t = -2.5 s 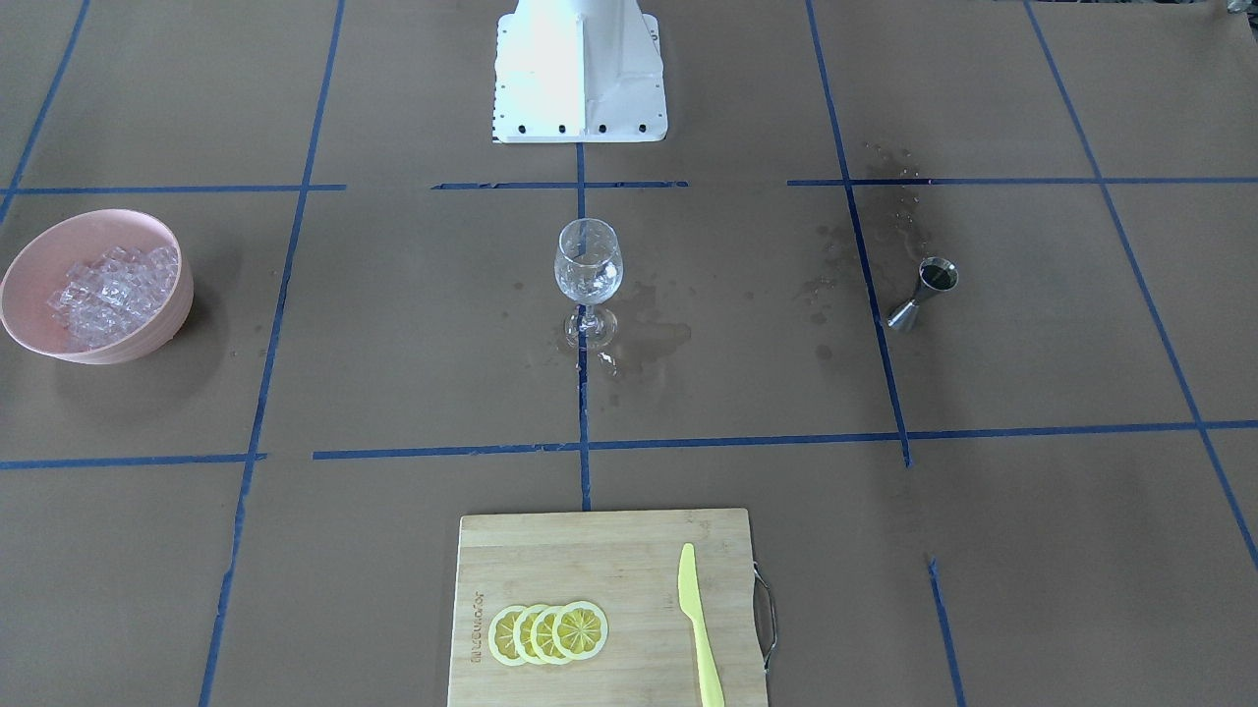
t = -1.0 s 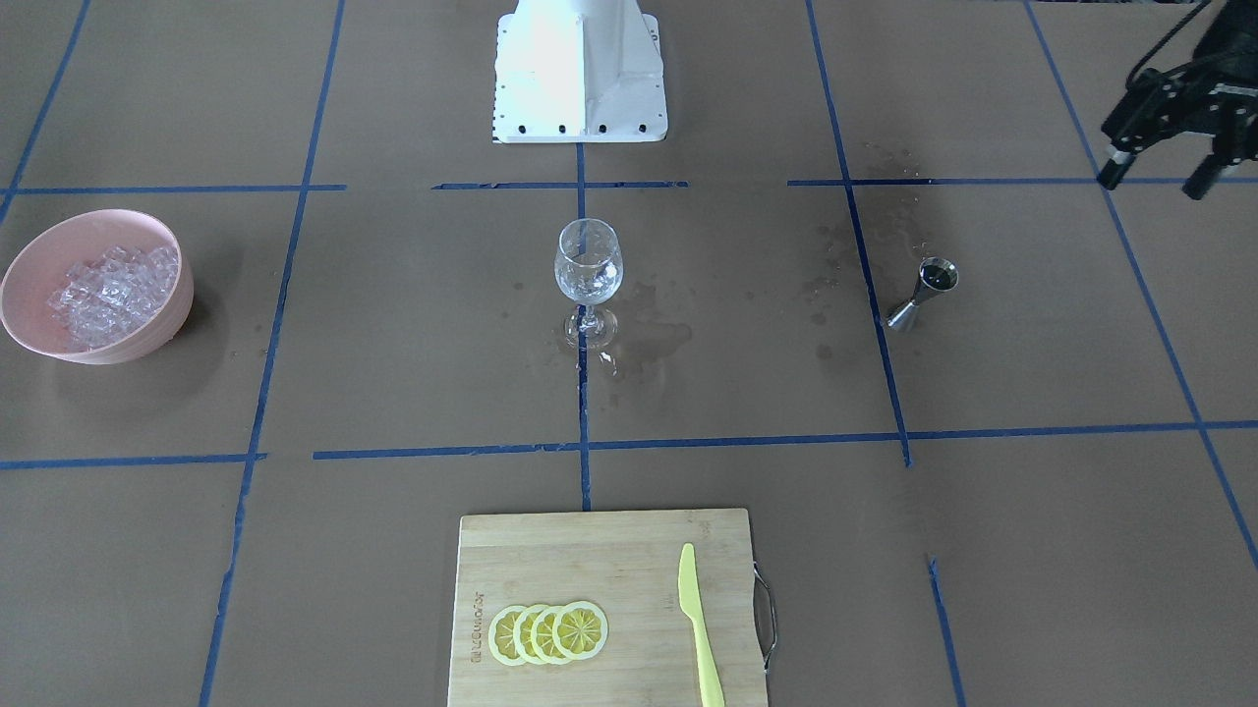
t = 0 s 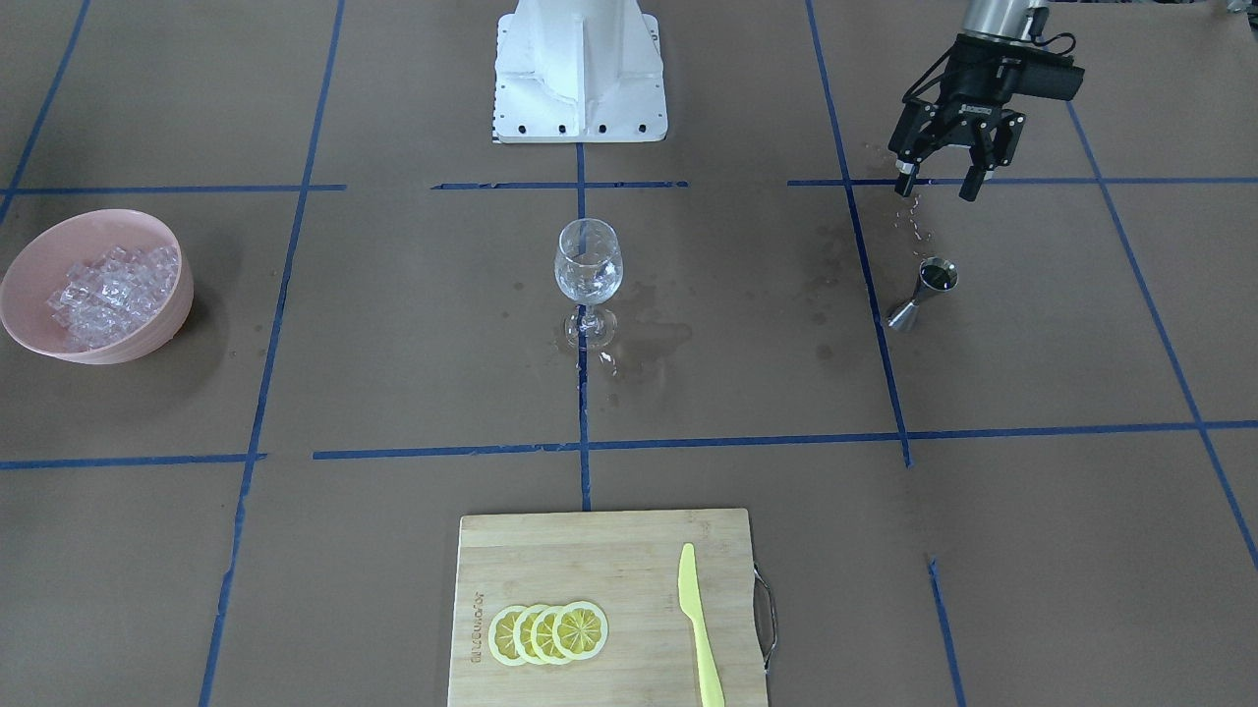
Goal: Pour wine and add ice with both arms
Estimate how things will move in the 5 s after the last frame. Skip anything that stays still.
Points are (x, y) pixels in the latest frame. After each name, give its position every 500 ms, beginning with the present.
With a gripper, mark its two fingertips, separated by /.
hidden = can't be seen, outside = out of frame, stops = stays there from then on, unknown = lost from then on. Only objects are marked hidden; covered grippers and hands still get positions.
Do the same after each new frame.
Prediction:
steel jigger: (924, 293) (924, 293) (924, 293) (924, 293) (924, 293) (924, 293) (924, 293) (924, 293) (927, 282) (928, 263) (894, 249)
robot's left gripper: (961, 201)/(901, 196) (955, 216)/(893, 217) (950, 262)/(889, 268) (951, 287)/(896, 294) (936, 298)/(892, 304) (937, 302)/(894, 308) (936, 305)/(901, 311) (928, 309)/(913, 311) (933, 303)/(919, 305) (931, 279)/(915, 280) (903, 273)/(883, 273)
robot's right gripper: outside outside outside (0, 270)/outside stops

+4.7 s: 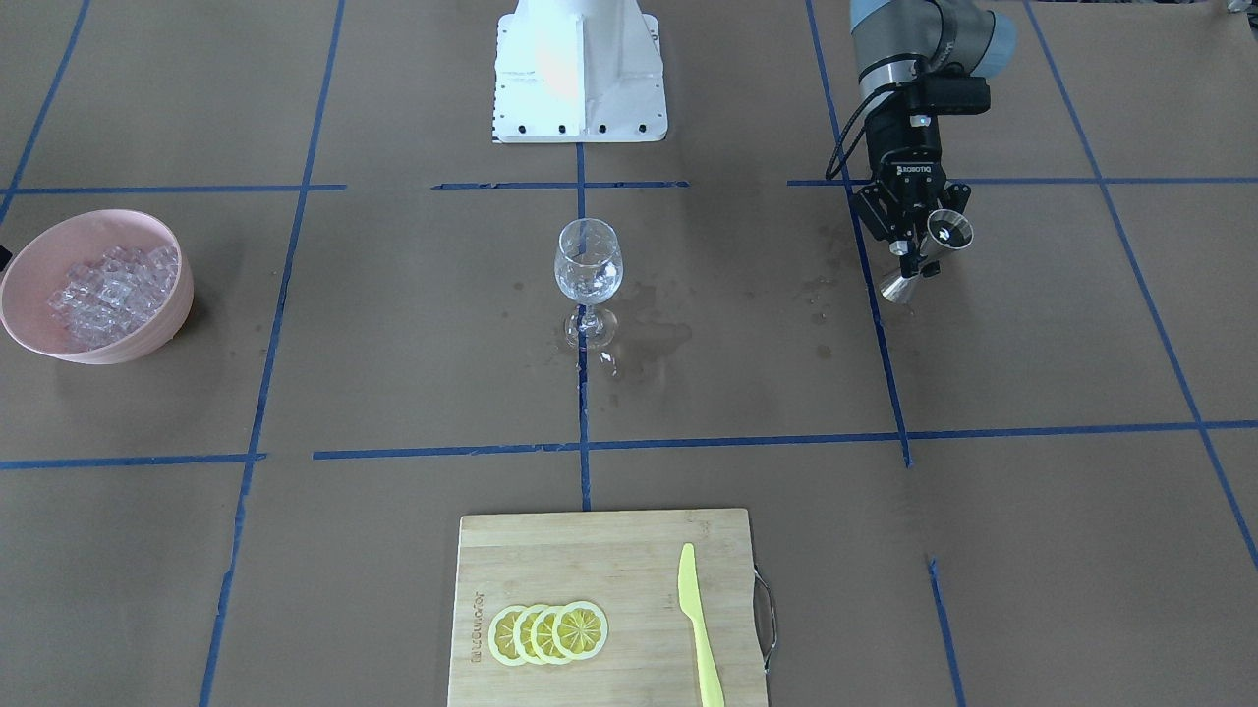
steel jigger: (928, 255) (876, 245) (825, 235) (786, 227) (746, 220) (704, 219) (662, 218) stops
robot's left gripper: (931, 275)/(914, 276) (883, 269)/(863, 270) (836, 261)/(815, 261) (807, 254)/(786, 254) (756, 244)/(735, 244) (707, 237)/(688, 237) (676, 241)/(658, 242) (673, 239)/(657, 241) (682, 237)/(668, 241) stops
robot's right gripper: (3, 267)/outside (7, 271)/outside (21, 280)/outside (76, 277)/outside (107, 262)/(28, 264) (118, 258)/(41, 259) (123, 257)/(46, 259) (126, 257)/(50, 259) (132, 257)/(55, 258) (135, 256)/(59, 258) (144, 256)/(70, 258)

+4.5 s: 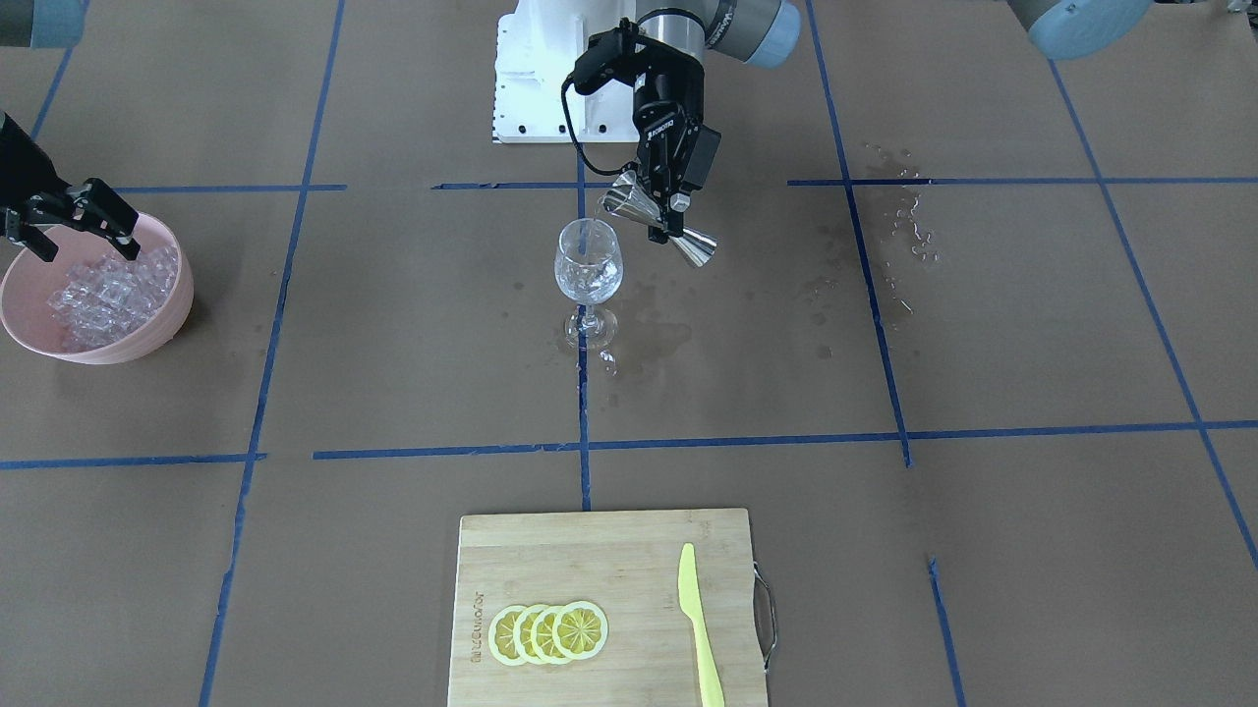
steel jigger: (657, 218) (660, 217) (663, 215) (666, 214) (662, 211) (673, 208) (694, 204) (717, 201) (763, 210) (785, 214) (798, 216)
robot's left gripper: (673, 236)/(661, 241) (680, 230)/(670, 238) (684, 227)/(677, 236) (679, 225)/(674, 234) (673, 223)/(668, 231) (675, 217)/(668, 226) (694, 209)/(683, 218) (742, 218)/(729, 227) (785, 227)/(771, 236) (802, 230)/(788, 239) (816, 231)/(801, 239)
robot's right gripper: (136, 256)/(60, 258) (145, 256)/(70, 258) (147, 256)/(73, 258) (147, 257)/(72, 259) (147, 258)/(73, 260) (148, 257)/(73, 259) (150, 265)/(73, 266) (148, 274)/(69, 275) (147, 287)/(69, 292) (148, 286)/(79, 291) (134, 291)/(105, 293)

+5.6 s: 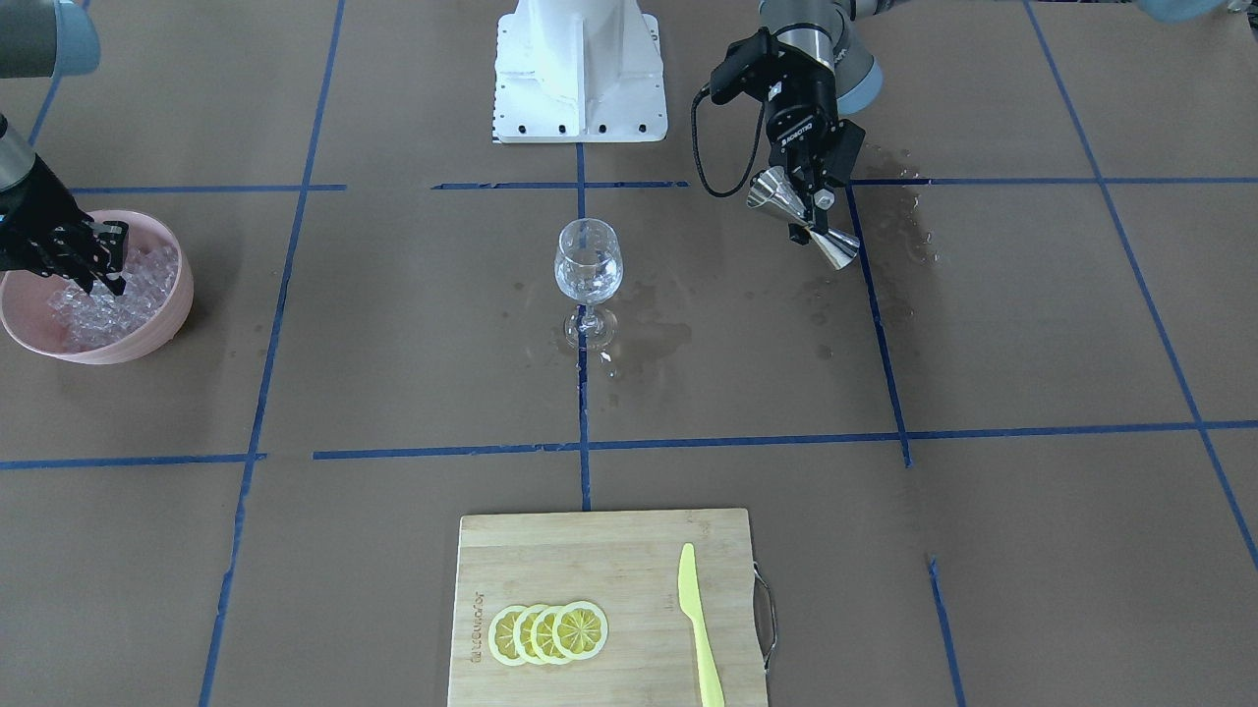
steel jigger: (802, 216) (809, 225) (841, 234) (888, 244) (912, 256) (927, 269) (933, 277) stops
clear ice cube: (104, 293) (87, 290) (81, 287) (82, 284) (93, 270) (107, 251) (128, 237) (157, 229) (186, 220) (212, 217) (238, 215)
robot's left gripper: (818, 232)/(803, 240) (825, 244)/(808, 248) (849, 256)/(831, 256) (895, 266)/(878, 264) (918, 276)/(902, 275) (931, 291)/(916, 290) (936, 299)/(922, 299) (937, 302)/(922, 303) (934, 304)/(919, 304) (934, 302)/(908, 304) (936, 295)/(888, 296)
robot's right gripper: (122, 292)/(103, 294) (104, 289)/(84, 291) (102, 288)/(82, 290) (105, 285)/(85, 287) (112, 274)/(91, 277) (128, 251)/(108, 255) (149, 236)/(129, 240) (178, 227)/(159, 233) (203, 220)/(184, 227) (232, 212)/(214, 220) (260, 210)/(241, 219)

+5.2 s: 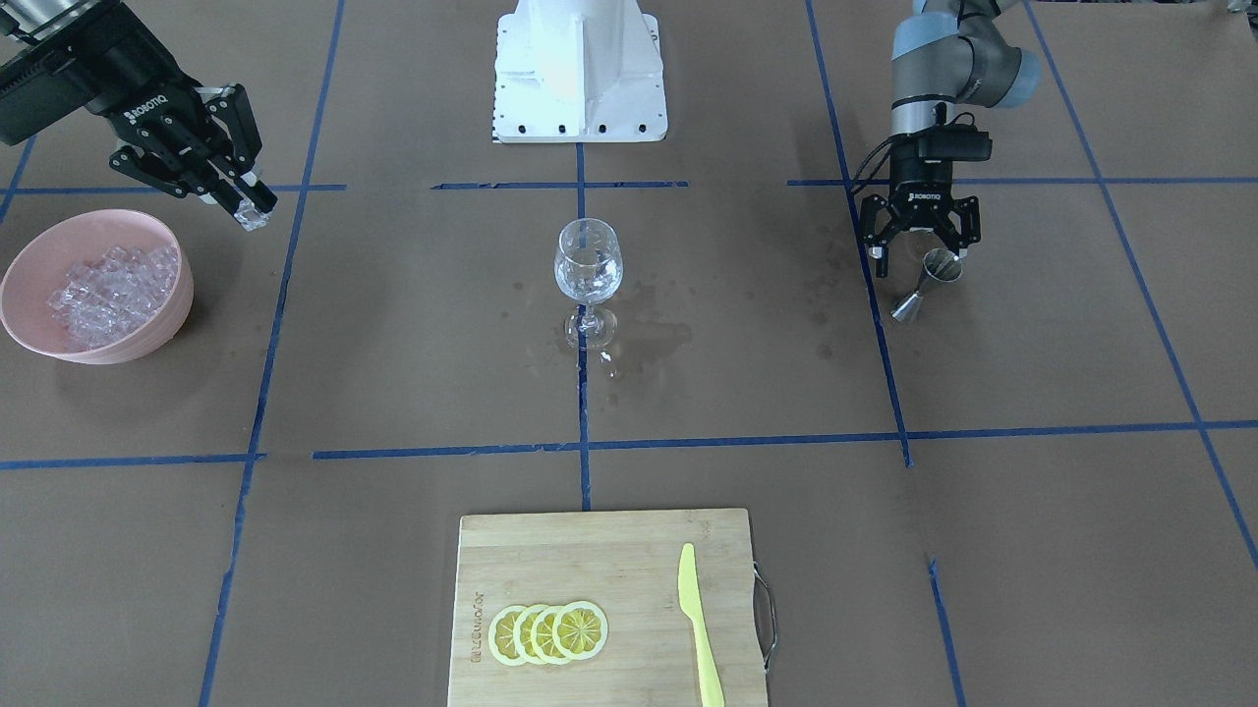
clear ice cube: (250, 214) (335, 214) (420, 214) (488, 215) (541, 215) (592, 217) (590, 237) (589, 256) (588, 275) stops
robot's left gripper: (949, 280)/(884, 279) (947, 258)/(882, 255) (938, 201)/(875, 193) (938, 183)/(874, 175) (947, 175)/(883, 167) (956, 172)/(890, 163) (957, 173)/(891, 165) (961, 175)/(894, 166) (1011, 185)/(939, 174) (1072, 209)/(989, 197) (1200, 260)/(1101, 245)
robot's right gripper: (272, 210)/(253, 219) (312, 207)/(294, 217) (407, 206)/(387, 216) (542, 210)/(522, 219) (608, 215)/(589, 223) (609, 216)/(590, 223) (609, 215)/(585, 224) (624, 200)/(547, 227) (554, 220)/(470, 241) (392, 281)/(298, 302) (191, 343)/(86, 371)

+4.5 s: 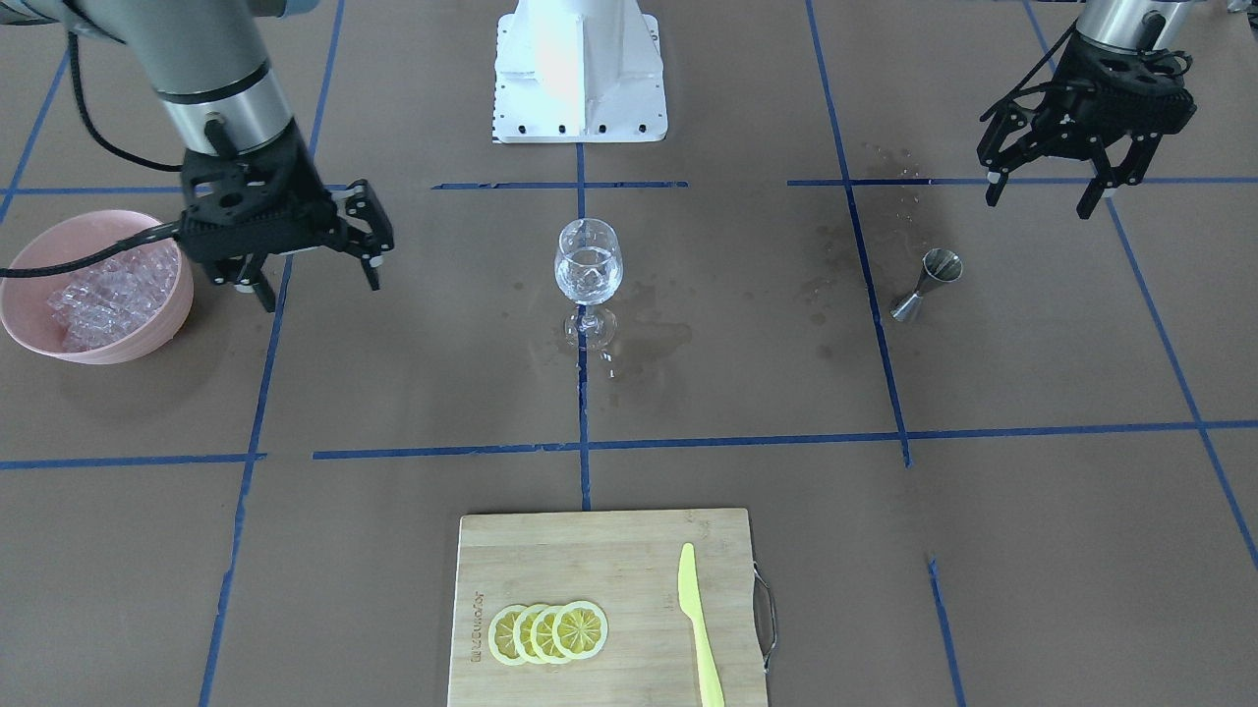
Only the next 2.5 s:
robot's left gripper: (1077, 213)/(993, 200) (1217, 263)/(1116, 248) outside outside outside outside
robot's right gripper: (377, 286)/(283, 307) (176, 347)/(70, 376) outside outside outside outside

